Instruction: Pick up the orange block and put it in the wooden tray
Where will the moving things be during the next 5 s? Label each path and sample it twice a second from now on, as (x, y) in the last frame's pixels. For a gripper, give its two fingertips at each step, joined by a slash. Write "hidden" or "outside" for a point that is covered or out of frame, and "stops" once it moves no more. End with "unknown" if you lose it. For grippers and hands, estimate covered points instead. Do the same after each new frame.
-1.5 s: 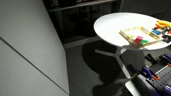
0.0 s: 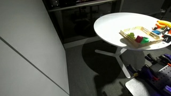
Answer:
gripper: outside/(163, 16) (169, 13)/(160, 14) (168, 13)/(160, 14) (167, 17)/(159, 18) (166, 23)/(158, 24) (166, 26)/(158, 27) (170, 27)/(162, 29) outside/(165, 29) outside/(166, 29) outside/(167, 27) outside/(169, 28)

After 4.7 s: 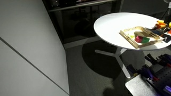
orange block: (170, 32) (170, 32) (170, 32) (170, 32) (170, 32) (170, 32) (169, 27) (164, 25) (157, 28) (149, 31) (141, 35)
gripper: outside/(168, 27) outside/(169, 28) outside/(170, 29) outside/(170, 30) outside outside outside/(169, 25) (167, 21)/(162, 23) (159, 22)/(154, 23) (154, 22)/(147, 23) (155, 22)/(147, 24)

